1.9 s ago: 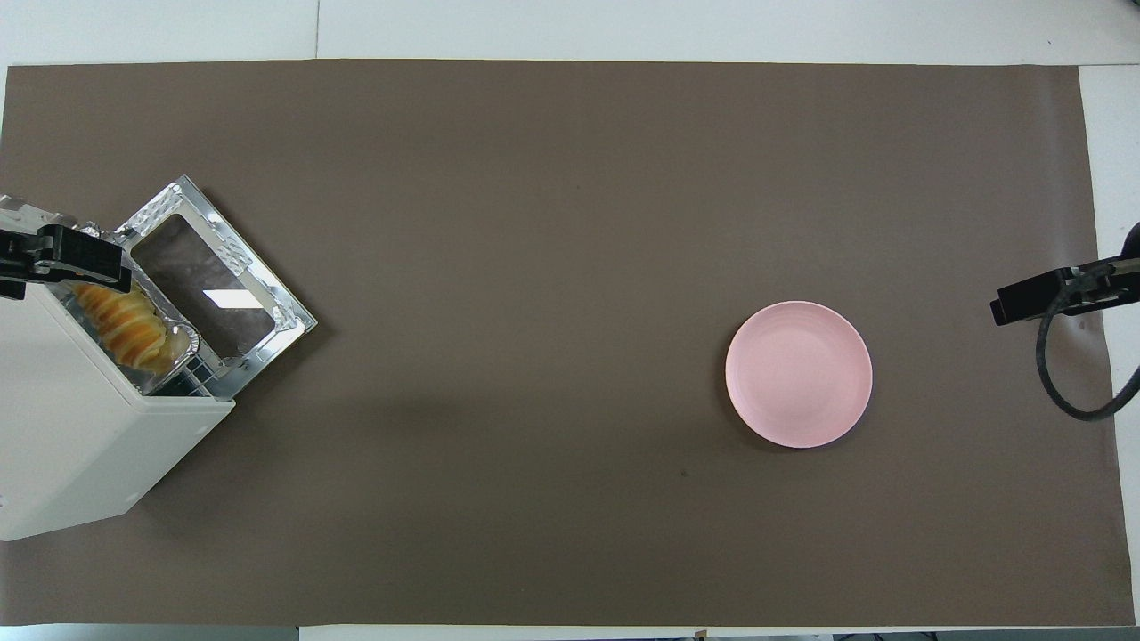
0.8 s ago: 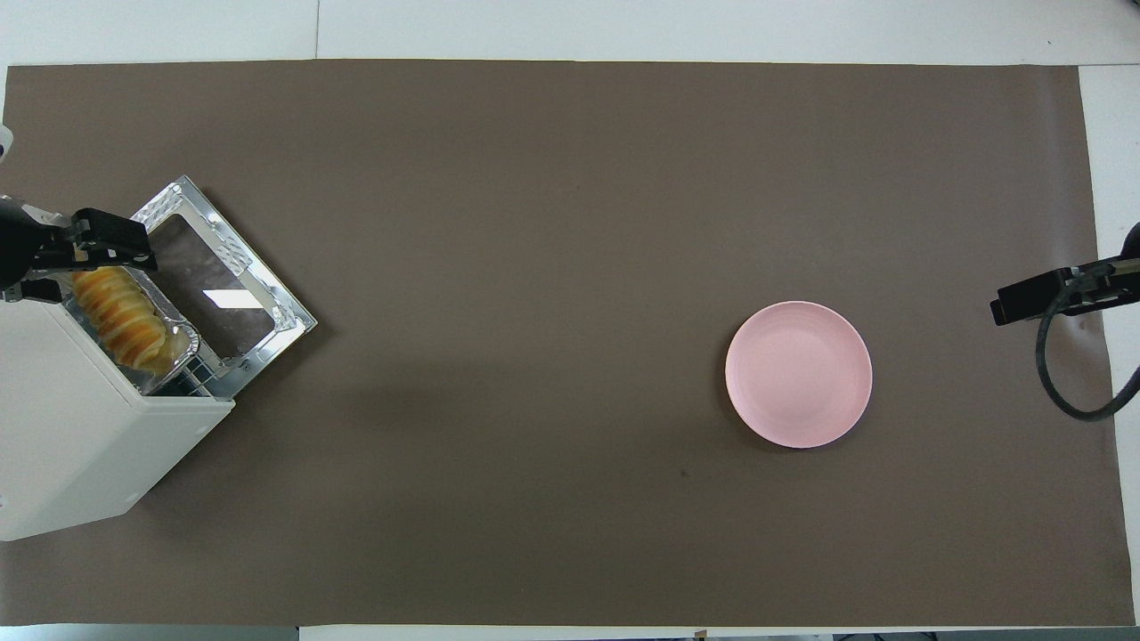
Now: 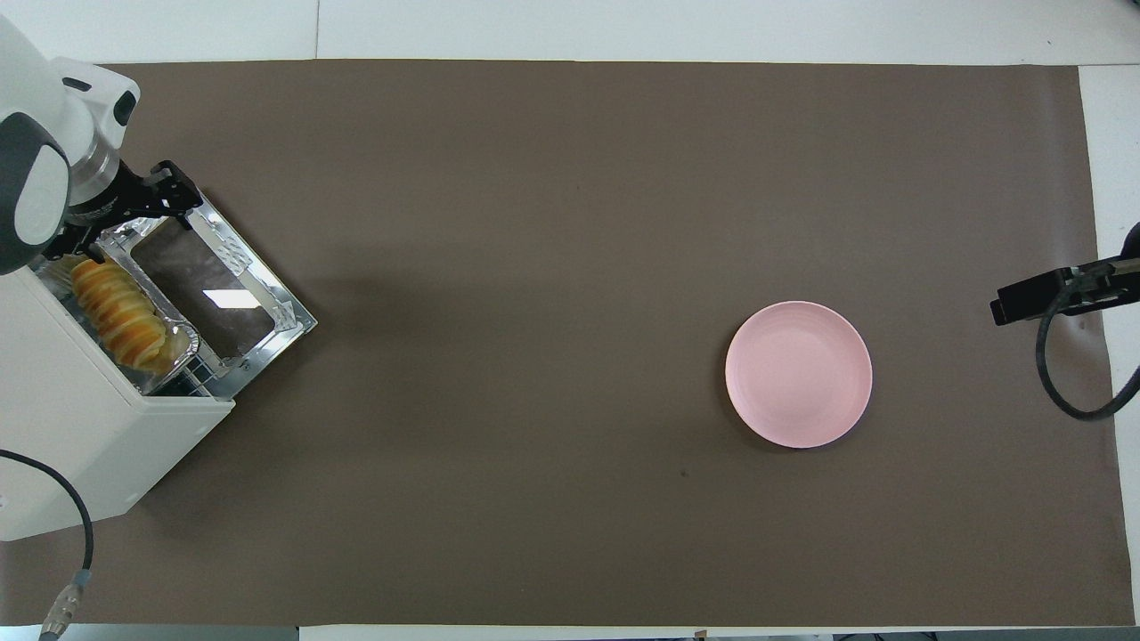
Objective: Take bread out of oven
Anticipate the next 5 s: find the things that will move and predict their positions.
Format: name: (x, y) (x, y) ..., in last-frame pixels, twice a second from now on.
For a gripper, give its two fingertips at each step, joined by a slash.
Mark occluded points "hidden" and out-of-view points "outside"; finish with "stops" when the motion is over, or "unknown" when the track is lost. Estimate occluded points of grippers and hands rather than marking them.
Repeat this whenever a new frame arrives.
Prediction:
foil tray: (121, 315) (121, 315) (121, 315) (121, 315) (121, 313) (120, 306) (121, 295) (144, 277) (241, 251) (398, 226) (519, 223)
golden ridged bread: (121, 317) (121, 317) (121, 317) (121, 317) (121, 315) (120, 309) (121, 298) (147, 276) (245, 246) hidden (556, 221)
robot's left gripper: (177, 222)/(95, 253) (191, 232)/(115, 262) (200, 251)/(126, 282) (197, 271)/(131, 299) (183, 280)/(141, 298) (161, 290)/(159, 291) (156, 287)/(155, 288) (185, 259)/(183, 259) (285, 233)/(283, 233) (439, 218)/(438, 218) (564, 228)/(563, 228)

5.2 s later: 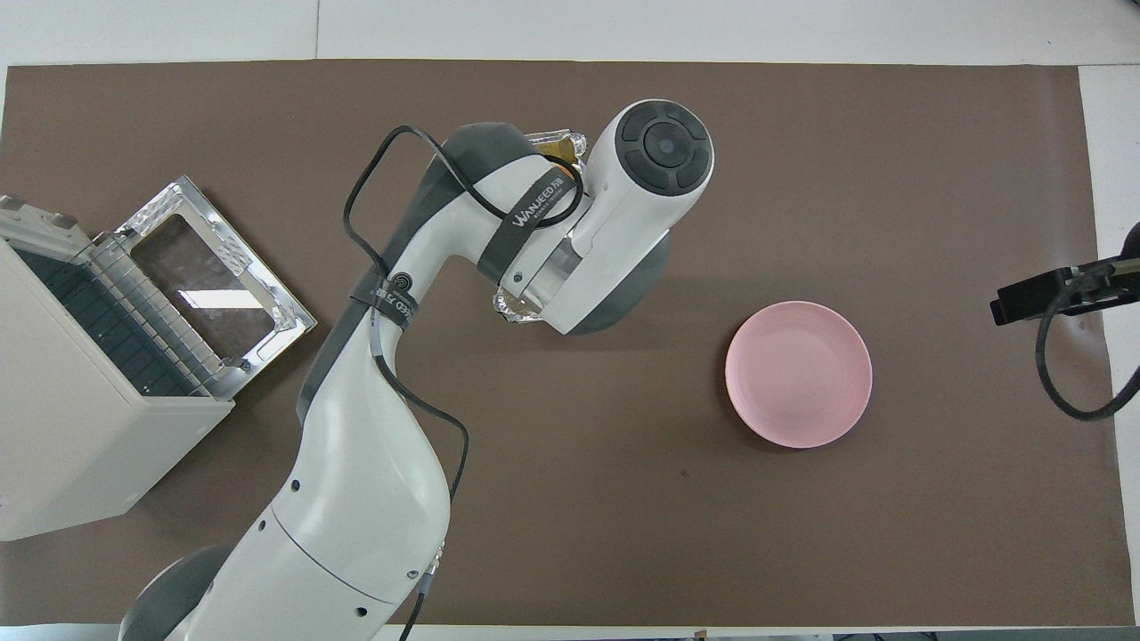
foil tray: (549, 226) (557, 233) (564, 239) (570, 241) stops
golden ridged bread: (556, 221) (564, 229) (570, 235) hidden (579, 239) stops
robot's left gripper: (593, 236)/(591, 237) (608, 254)/(606, 254) (612, 249)/(602, 249) (651, 232)/(585, 237) (524, 151)/(442, 169) (232, 190)/(137, 198) (116, 281)/(13, 296) (84, 294)/outside (128, 289)/(27, 300) (132, 285)/(35, 299) (145, 287)/(48, 300)
robot's right gripper: (1101, 296)/(1002, 312) (1104, 296)/(1005, 311) (1104, 296)/(1006, 311) (1100, 296)/(1001, 312) (1009, 295)/(912, 308) (817, 280)/(736, 283) (712, 274)/(641, 268) (673, 245)/(608, 237) (671, 242)/(607, 235) (663, 237)/(604, 234) (636, 241)/(617, 240)

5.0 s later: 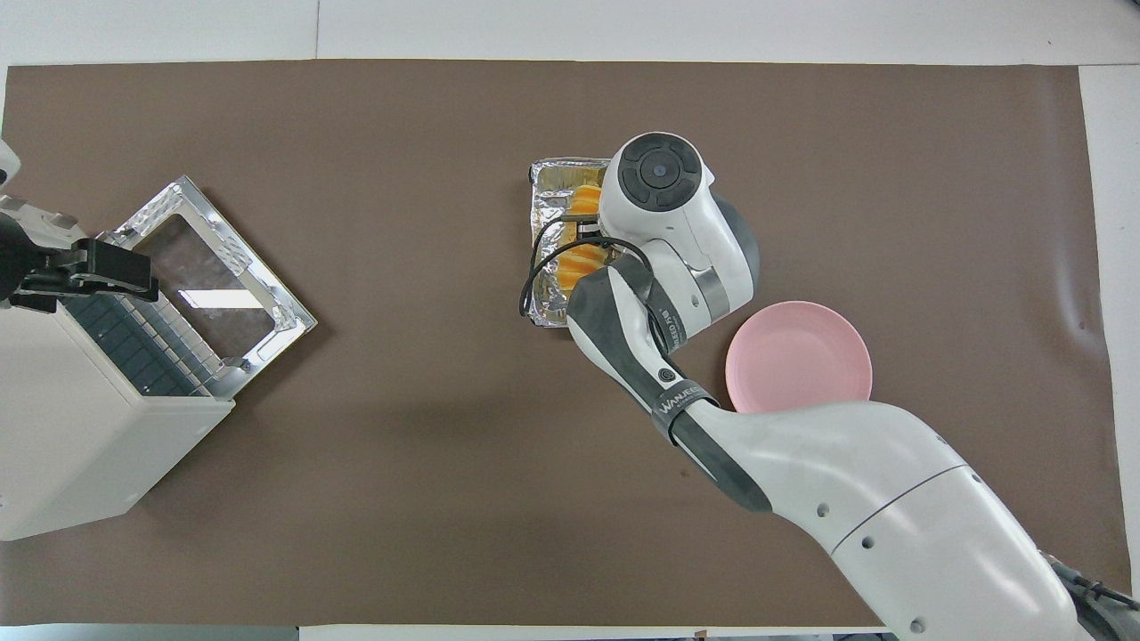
foil tray: (579, 242) (589, 242) (672, 211) (755, 179) (780, 178) (782, 178) (782, 178) (782, 178) (782, 179) (784, 185) (786, 189)
golden ridged bread: (584, 239) (596, 239) (677, 207) (758, 175) (780, 175) (778, 176) (778, 176) (778, 176) (779, 177) (785, 180) (800, 183)
robot's right gripper: (634, 241)/(619, 241) (632, 241)/(631, 241) (726, 182)/(725, 182) (818, 159)/(817, 159) (818, 178)/(814, 178) (857, 172)/(810, 183) (828, 158)/(773, 172) (815, 155)/(765, 167) (792, 158)/(783, 160) (796, 168)/(793, 169) (809, 168)/(806, 168)

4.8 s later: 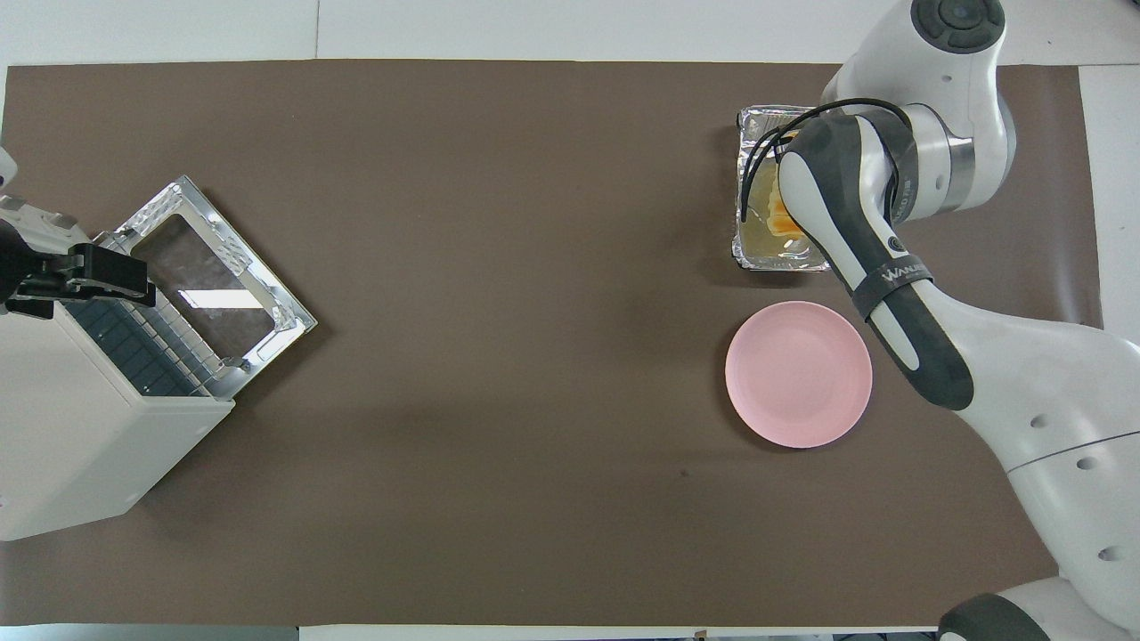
golden ridged bread: (794, 182) (811, 185) (844, 260) (791, 334) (775, 358) stops
robot's right gripper: (807, 166)/(804, 167) (826, 169)/(823, 170) (854, 232)/(851, 232) (809, 317)/(805, 317) (786, 343)/(783, 344) (792, 346)/(778, 347) (867, 325)/(797, 336) (969, 278)/(883, 300) (1060, 287)/(963, 309) (1081, 278)/(984, 296) (1103, 266)/(1003, 283)

